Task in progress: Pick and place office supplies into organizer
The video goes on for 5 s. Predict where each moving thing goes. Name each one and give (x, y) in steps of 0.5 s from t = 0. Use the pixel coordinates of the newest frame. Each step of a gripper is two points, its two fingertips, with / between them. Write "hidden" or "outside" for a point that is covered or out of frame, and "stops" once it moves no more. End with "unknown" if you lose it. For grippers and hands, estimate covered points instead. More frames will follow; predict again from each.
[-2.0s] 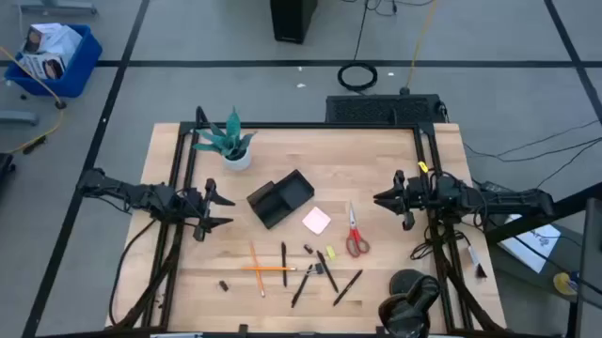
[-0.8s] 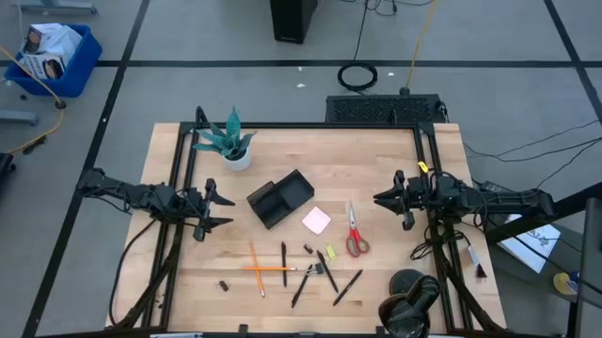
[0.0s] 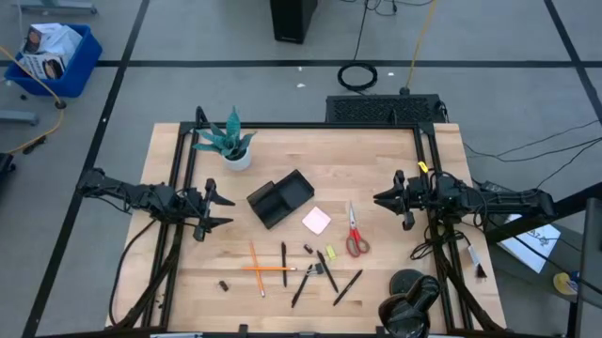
robot's left gripper: (237, 206)/(234, 220) (237, 206)/(234, 220) (237, 206)/(234, 220) (234, 201)/(231, 215) (234, 199)/(231, 214) (232, 192)/(231, 208) stops
robot's right gripper: (373, 203)/(372, 200) (373, 203)/(372, 200) (373, 203)/(373, 199) (378, 197)/(377, 194) (372, 204)/(371, 201) (349, 210)/(349, 208) (311, 252)/(311, 250) (307, 255)/(310, 243) stops

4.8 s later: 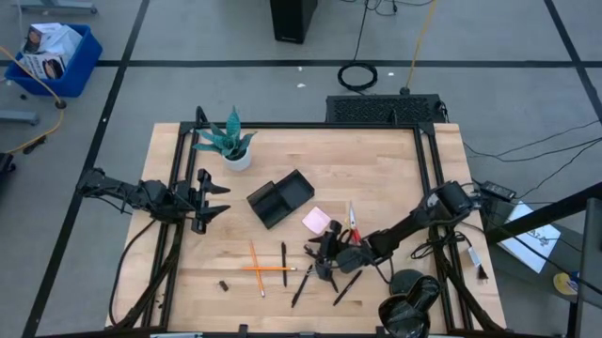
small black binder clip: (309, 249) (309, 249) (308, 249) (303, 243) (287, 225) (280, 217) (276, 213) (272, 217) stops
robot's left gripper: (232, 191)/(231, 206) (232, 191)/(231, 206) (232, 191)/(231, 207) (232, 191)/(231, 206) (232, 191)/(231, 206) (232, 191)/(231, 206) (232, 191)/(232, 206) (232, 191)/(232, 206) (232, 191)/(232, 206) (233, 192)/(232, 207) (230, 237)/(221, 249)
robot's right gripper: (305, 252)/(308, 241) (303, 252)/(305, 242) (304, 248)/(305, 246) (300, 243)/(300, 242) (285, 221)/(285, 221) (279, 210)/(279, 210) (272, 212)/(272, 211) (272, 214)/(274, 209) (271, 225)/(273, 217) (272, 240)/(272, 232) (273, 242)/(274, 234)

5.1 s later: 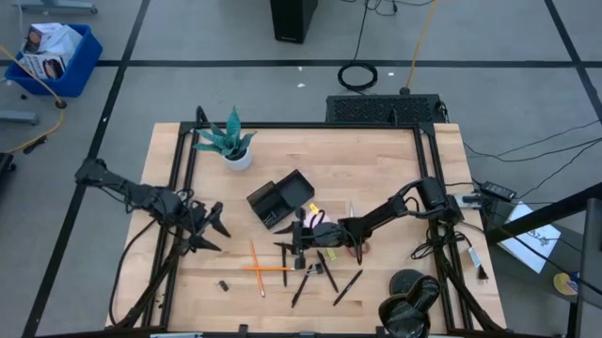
small black binder clip: (223, 285) (223, 285) (223, 285) (223, 285) (223, 285) (223, 285) (223, 285) (225, 286) (247, 257) (252, 258) (255, 260)
orange pencil: (269, 269) (269, 269) (269, 269) (269, 269) (269, 269) (269, 269) (269, 269) (269, 269) (269, 269) (269, 276) (269, 281)
robot's left gripper: (232, 238)/(223, 250) (233, 245)/(225, 259) (224, 263)/(216, 277) (222, 270)/(214, 284) (224, 277)/(216, 291) (229, 279)/(222, 293) (228, 281)/(222, 293) (227, 284)/(226, 285) (245, 249)/(245, 249) (252, 246)/(252, 248) (254, 235)/(255, 243)
robot's right gripper: (273, 242)/(274, 234) (274, 242)/(275, 234) (275, 242)/(275, 234) (275, 241)/(276, 233) (276, 240)/(277, 232) (276, 240)/(276, 232) (276, 239)/(276, 231) (276, 239)/(276, 231) (277, 225)/(280, 218) (278, 249)/(278, 240) (274, 258)/(272, 246)

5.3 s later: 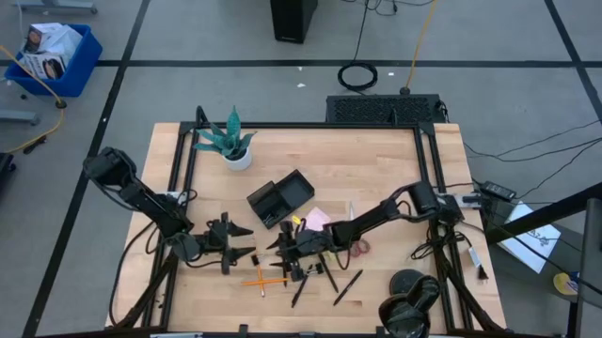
small black binder clip: (255, 260) (255, 260) (255, 260) (255, 259) (255, 257) (253, 255) (255, 246) (258, 224) (258, 212) (262, 212) (268, 213)
robot's left gripper: (254, 233)/(255, 249) (246, 234)/(244, 257) (243, 239)/(238, 262) stops
robot's right gripper: (269, 264)/(266, 249) (266, 261)/(263, 247) (261, 265)/(258, 250) (262, 264)/(259, 252) (260, 257)/(259, 254) (257, 256)/(257, 253) (256, 249)/(256, 247) (265, 221)/(266, 218) (269, 210)/(270, 207) (269, 213)/(270, 204) (271, 233)/(271, 222)

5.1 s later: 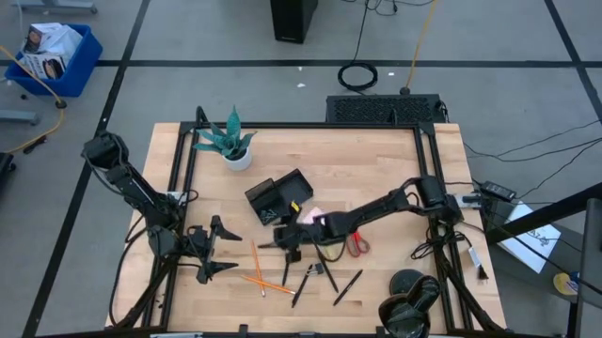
robot's left gripper: (244, 239)/(239, 264) (257, 221)/(255, 243) stops
robot's right gripper: (274, 237)/(274, 227) (290, 258)/(290, 247) (308, 245)/(310, 234) (317, 270)/(316, 259) (311, 280)/(310, 269) (313, 276)/(312, 265) (315, 278)/(313, 268) (318, 279)/(314, 268) (323, 274)/(317, 261) (320, 269)/(314, 257) (319, 274)/(313, 262)

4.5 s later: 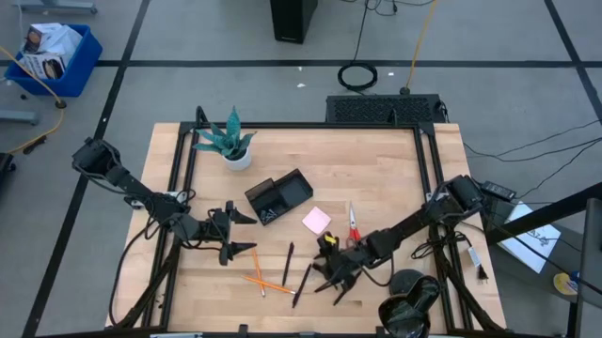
robot's left gripper: (258, 222)/(257, 244) (258, 222)/(257, 244) (258, 222)/(257, 244) (258, 222)/(257, 244) (258, 221)/(257, 243) (258, 222)/(257, 244) (258, 222)/(257, 243) (254, 227)/(254, 248) (254, 230)/(252, 251) (254, 232)/(251, 253) (253, 235)/(249, 256)
robot's right gripper: (320, 269)/(314, 257) (319, 274)/(313, 262) (321, 285)/(315, 273) (321, 285)/(317, 273) (304, 290)/(303, 278) (298, 282)/(300, 274) (306, 266)/(312, 259) (308, 267)/(316, 265) (309, 280)/(319, 277) (298, 280)/(307, 275) (290, 280)/(300, 274)

